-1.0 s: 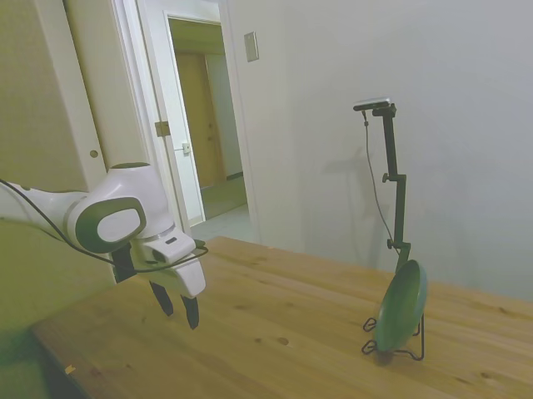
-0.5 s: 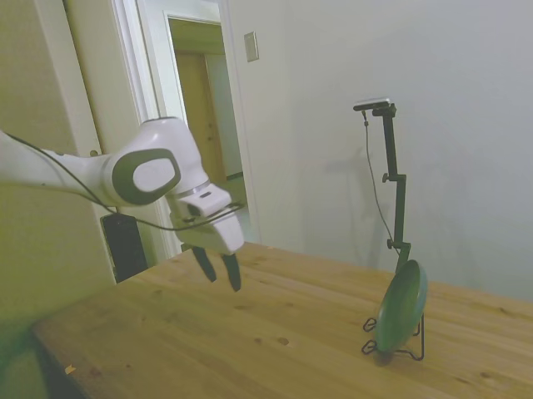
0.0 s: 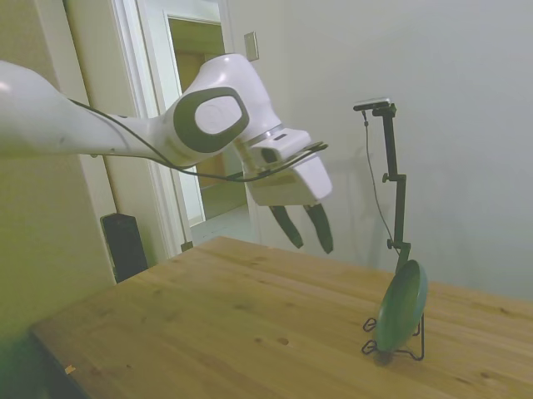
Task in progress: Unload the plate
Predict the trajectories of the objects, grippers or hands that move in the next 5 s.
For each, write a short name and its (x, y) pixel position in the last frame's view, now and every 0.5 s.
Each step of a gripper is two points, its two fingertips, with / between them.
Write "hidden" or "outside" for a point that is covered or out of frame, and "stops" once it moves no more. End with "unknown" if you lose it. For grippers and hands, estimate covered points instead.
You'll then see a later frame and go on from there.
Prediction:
green plate: (401, 306) (401, 306) (401, 306) (401, 306) (401, 306) (401, 306) (401, 306) (398, 293) (395, 280) (322, 253) (278, 268)
gripper: (331, 248)/(303, 244) (337, 259)/(305, 257) (402, 248)/(363, 249) (453, 258)/(410, 261) (452, 278)/(409, 278) (450, 284)/(407, 285) (446, 292)/(416, 293) (434, 292)/(423, 292) (422, 272)/(422, 272) (345, 219)/(345, 219) (286, 265)/(286, 265)

